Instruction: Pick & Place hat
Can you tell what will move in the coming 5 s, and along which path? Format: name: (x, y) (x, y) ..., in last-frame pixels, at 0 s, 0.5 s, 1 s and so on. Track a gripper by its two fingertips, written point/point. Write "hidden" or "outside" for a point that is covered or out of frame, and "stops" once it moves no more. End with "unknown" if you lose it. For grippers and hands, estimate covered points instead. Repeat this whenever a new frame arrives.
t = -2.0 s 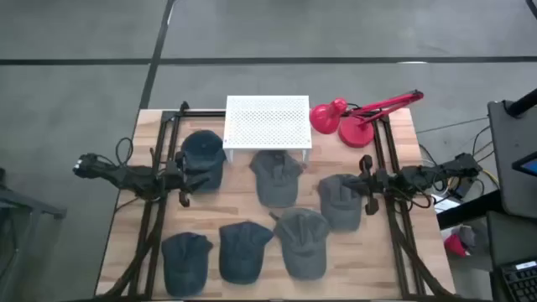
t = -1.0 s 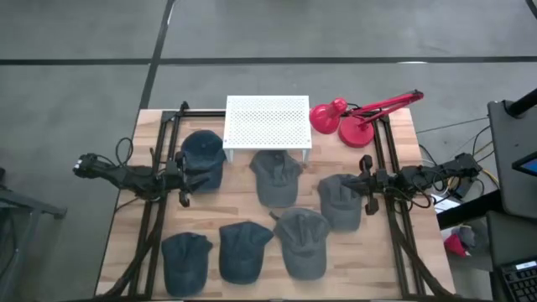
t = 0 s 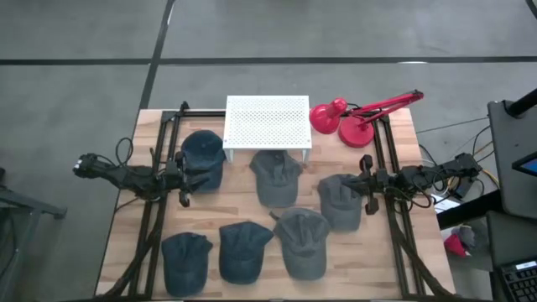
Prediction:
gray baseball cap: (341, 202) (341, 202) (341, 202) (341, 202) (341, 202) (341, 202) (341, 200) (341, 198) (341, 192) (320, 157) (295, 114)
robot's right gripper: (342, 183)/(342, 183) (347, 178)/(347, 178) (348, 174)/(348, 174) (357, 188)/(358, 187) (348, 196)/(358, 191) (338, 199)/(355, 194) (336, 195)/(353, 191) (342, 196)/(349, 194) (345, 188)/(345, 187) (324, 148)/(324, 148) (302, 102)/(302, 102)

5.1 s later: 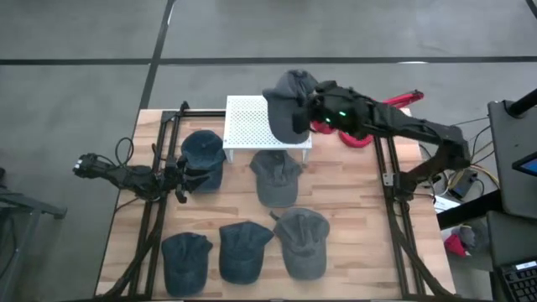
gray baseball cap: (289, 105) (292, 111) (294, 116) (295, 116) (294, 116) (292, 116) stops
robot's right gripper: (298, 99)/(299, 99) (295, 105)/(296, 105) (298, 108)/(298, 108) (298, 109)/(298, 109) (297, 109)/(300, 108) (295, 110)/(300, 109) (293, 113)/(299, 111) (291, 117)/(296, 116) (304, 148)/(307, 146) (305, 184)/(307, 181) (307, 210)/(315, 202)

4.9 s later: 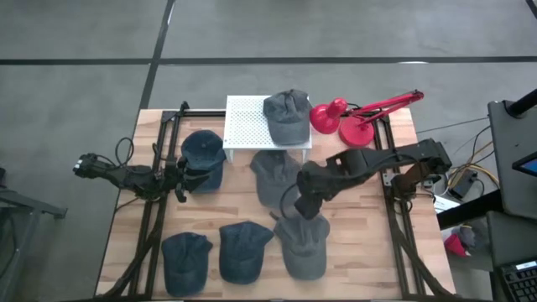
gray baseball cap: (302, 242) (302, 242) (302, 242) (302, 242) (302, 242) (302, 242) (303, 242) (305, 238) (302, 210) (295, 154) (296, 117)
robot's right gripper: (307, 204)/(314, 197) (309, 229)/(320, 217) (307, 250)/(321, 236) (301, 256)/(316, 245) (296, 249)/(313, 242) (295, 248)/(311, 242) (301, 246)/(306, 244) (308, 242)/(308, 241) (302, 211)/(302, 211) (299, 153)/(299, 153) (302, 115)/(303, 115)

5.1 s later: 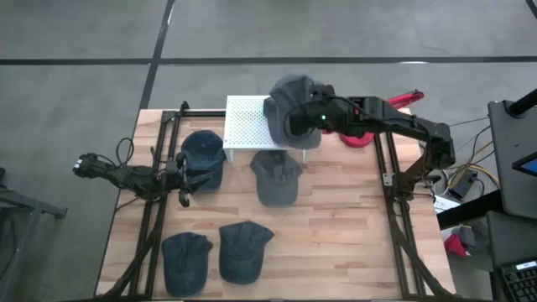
robot's right gripper: (303, 111)/(303, 111) (295, 107)/(295, 107) (291, 115)/(291, 115) (292, 116)/(292, 116) (292, 116)/(294, 115) (290, 113)/(296, 112) (289, 107)/(293, 106) (289, 109)/(290, 108) (289, 157)/(290, 156) (291, 181)/(298, 176) (279, 188)/(292, 182)

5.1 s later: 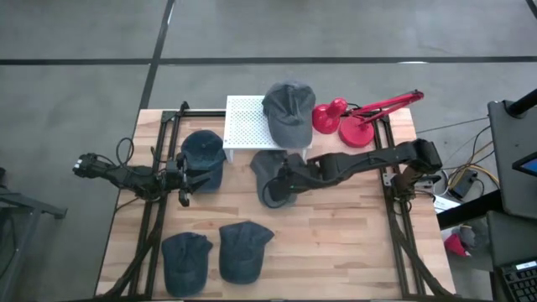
gray baseball cap: (276, 176) (276, 176) (276, 176) (275, 176) (276, 180) (283, 189) (289, 193) (291, 192) (273, 192) (276, 163) (287, 127)
robot's right gripper: (275, 188)/(288, 183) (274, 184)/(286, 181) (271, 179)/(283, 176) (270, 178)/(282, 174) (265, 191)/(275, 187) (282, 195)/(287, 193) (290, 199)/(290, 199) (293, 189)/(293, 189) (281, 192)/(281, 192) (269, 160)/(269, 160) (295, 117)/(295, 117)

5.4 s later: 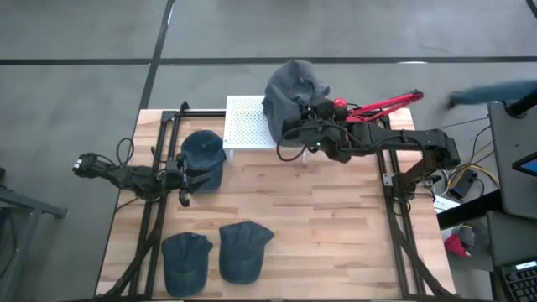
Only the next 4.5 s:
robot's right gripper: (302, 106)/(302, 106) (299, 105)/(299, 105) (298, 108)/(298, 108) (296, 108)/(299, 108) (293, 110)/(300, 109) (294, 108)/(304, 106) (294, 87)/(302, 86) (294, 79)/(297, 78) (296, 76)/(298, 75) (301, 116)/(303, 115)

